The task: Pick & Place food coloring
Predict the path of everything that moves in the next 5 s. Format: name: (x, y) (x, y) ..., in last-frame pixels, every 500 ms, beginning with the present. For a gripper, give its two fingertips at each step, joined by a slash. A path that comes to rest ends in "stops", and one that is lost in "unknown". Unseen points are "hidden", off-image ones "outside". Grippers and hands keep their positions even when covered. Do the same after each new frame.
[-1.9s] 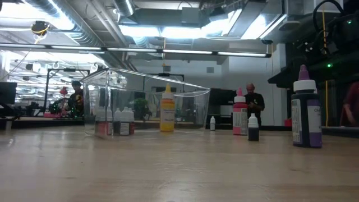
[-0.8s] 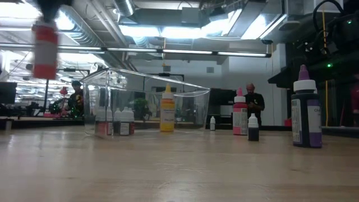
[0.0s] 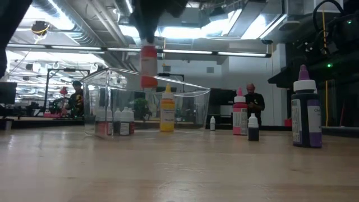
large orange food coloring bottle: (149, 63) (168, 86) (172, 94) (176, 103) (176, 106) (176, 109) stops
robot's left gripper: (146, 46)/(149, 43) (166, 70)/(169, 68) (176, 77)/(178, 75) (175, 86)/(174, 85) (178, 93)/(176, 93) (177, 93)/(173, 93) (177, 86)/(174, 86) (179, 63)/(180, 61) (139, 45)/(137, 39) (72, 58)/(52, 43) (58, 67)/(39, 54)

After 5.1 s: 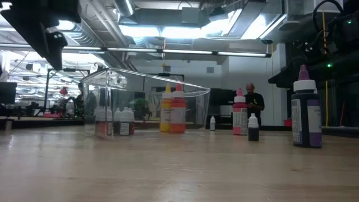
robot's left gripper: (61, 70)/(46, 58) (71, 74)/(70, 67) (85, 71)/(87, 67) (95, 57)/(97, 53) (94, 65)/(95, 63) (94, 56)/(94, 55) (90, 51)/(88, 50) stops
robot's right gripper: (269, 83)/(277, 87) (269, 83)/(277, 87) (269, 83)/(277, 87) (269, 83)/(277, 87) (269, 83)/(277, 87) (269, 83)/(277, 87) (269, 83)/(277, 87) (269, 83)/(277, 87) (269, 83)/(277, 87) (269, 83)/(277, 87) (269, 64)/(279, 74)

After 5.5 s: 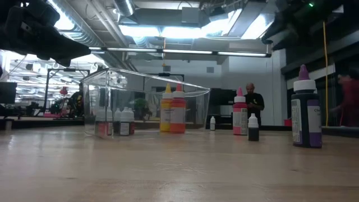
small dark dropper bottle: hidden hidden hidden hidden hidden hidden hidden hidden (229, 102) (216, 78) (196, 51)
robot's right gripper: (263, 40)/(273, 50) (244, 42)/(258, 50) (225, 79)/(240, 83) (230, 109)/(247, 109) (232, 121)/(249, 120) (232, 123)/(247, 123) (235, 123)/(244, 123) (236, 123)/(241, 123) (231, 113)/(234, 113) (215, 76)/(218, 77) (198, 47)/(200, 49)

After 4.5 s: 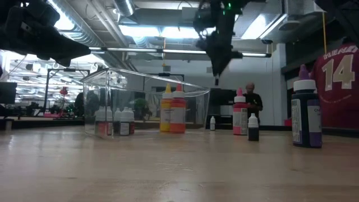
small dark dropper bottle: (216, 78) (196, 51) (170, 35) (155, 57) (144, 73) (141, 86) (136, 104) (136, 110) (135, 115) (135, 118) (135, 122)
robot's right gripper: (215, 76)/(218, 77) (198, 47)/(200, 49) (173, 30)/(175, 32) (161, 57)/(163, 59) (136, 58)/(138, 61) (142, 76)/(144, 78) (138, 98)/(140, 99) (137, 103)/(138, 104) (138, 110)/(139, 111) stops

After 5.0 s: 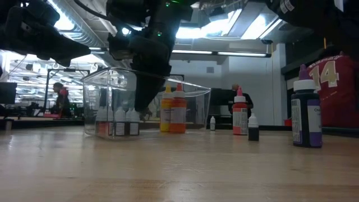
small white-labeled dropper bottle: (213, 124) (213, 124) (213, 124) (213, 124) (213, 124) (213, 124) (213, 124) (212, 124) (212, 124) (213, 124) (203, 101)
robot's right gripper: (137, 111)/(139, 112) (143, 86)/(146, 88) (157, 73)/(167, 76) (192, 88)/(202, 87) (197, 100)/(207, 98) (203, 105)/(213, 104) (207, 120)/(217, 119) (208, 123)/(217, 121) (208, 122)/(214, 121) (211, 121)/(213, 121) (204, 102)/(206, 101)

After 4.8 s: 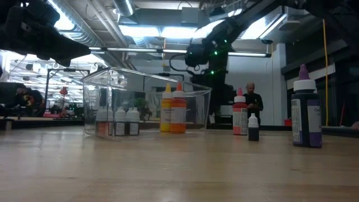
small white-labeled dropper bottle: (211, 117) (191, 77) (173, 51) (149, 59) (141, 77) (134, 94) (130, 111) (128, 118) stops
robot's right gripper: (210, 114)/(212, 114) (191, 74)/(193, 74) (174, 47)/(176, 48) (149, 55)/(151, 56) (137, 69)/(138, 70) (129, 88)/(131, 89) (131, 103)/(132, 103) (131, 115)/(132, 115) (130, 116)/(133, 115) (128, 97)/(131, 96) (147, 73)/(150, 73)

